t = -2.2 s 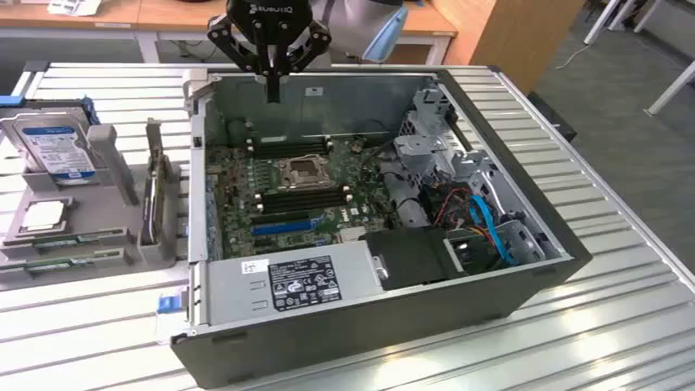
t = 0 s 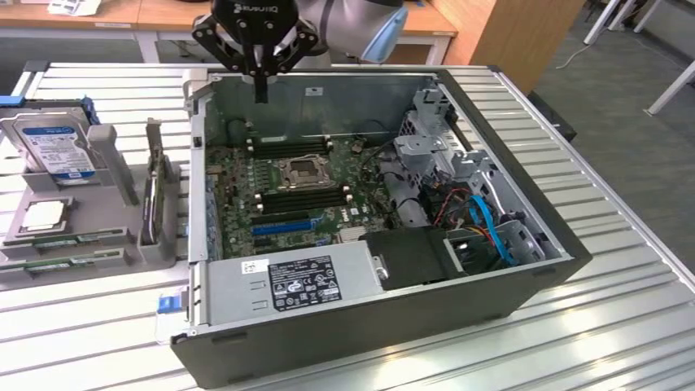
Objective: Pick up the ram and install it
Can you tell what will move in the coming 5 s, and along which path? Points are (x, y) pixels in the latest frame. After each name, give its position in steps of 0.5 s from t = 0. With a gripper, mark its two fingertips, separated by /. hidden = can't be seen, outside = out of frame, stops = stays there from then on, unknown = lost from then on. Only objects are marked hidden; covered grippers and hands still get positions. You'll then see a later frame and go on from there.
black Robotiq gripper: (258, 103)/(265, 103) (252, 103)/(258, 103) (245, 103)/(252, 103) (238, 104)/(245, 104) (231, 104)/(237, 104) (224, 104)/(230, 104) (217, 104)/(223, 104) (210, 104)/(216, 104) (202, 104)/(209, 104) (197, 105)/(204, 105) (193, 105)/(200, 105)

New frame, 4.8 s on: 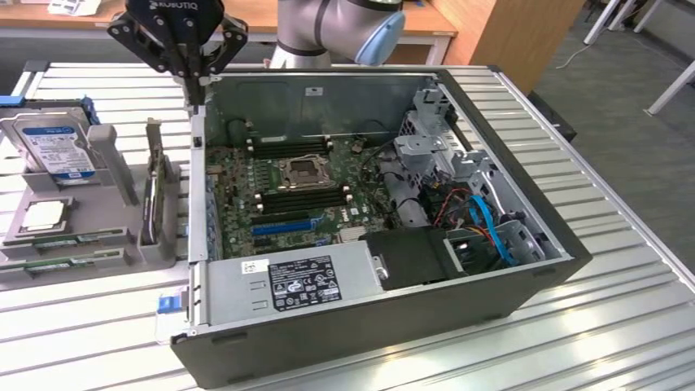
black Robotiq gripper: (194, 105)/(201, 105) (190, 105)/(197, 105) (187, 105)/(194, 105) (183, 105)/(191, 105) (178, 105)/(186, 105) (170, 106)/(177, 106) (161, 106)/(169, 106) (153, 106)/(161, 106) (148, 106)/(155, 106) (142, 106)/(150, 106) (133, 107)/(140, 107)

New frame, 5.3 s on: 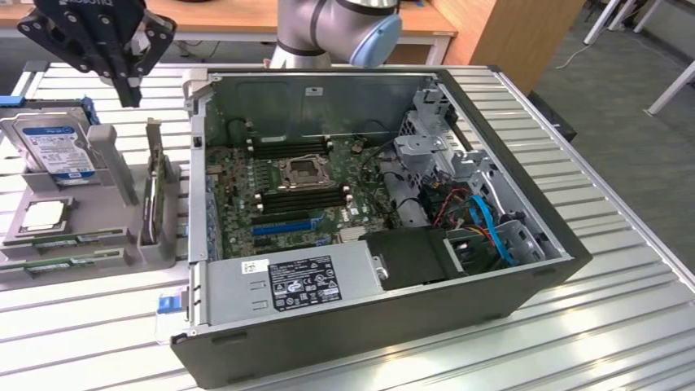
black Robotiq gripper: (127, 108)/(135, 108) (115, 108)/(122, 108) (102, 108)/(110, 108) (90, 108)/(97, 108) (78, 108)/(86, 108) (66, 108)/(74, 108) (54, 109)/(63, 109) (43, 109)/(52, 109) (32, 110)/(40, 110) (23, 110)/(31, 110) (15, 110)/(24, 110)

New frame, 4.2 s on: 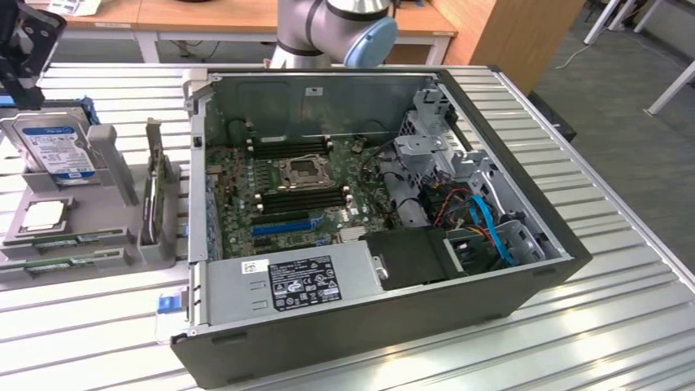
black Robotiq gripper: (27, 110)/(36, 110) (20, 110)/(28, 110) (12, 110)/(21, 110) (5, 111)/(13, 111) (0, 111)/(8, 111) (0, 113)/(7, 113) (0, 114)/(6, 114) (0, 116)/(5, 116) (0, 118)/(4, 118) stops

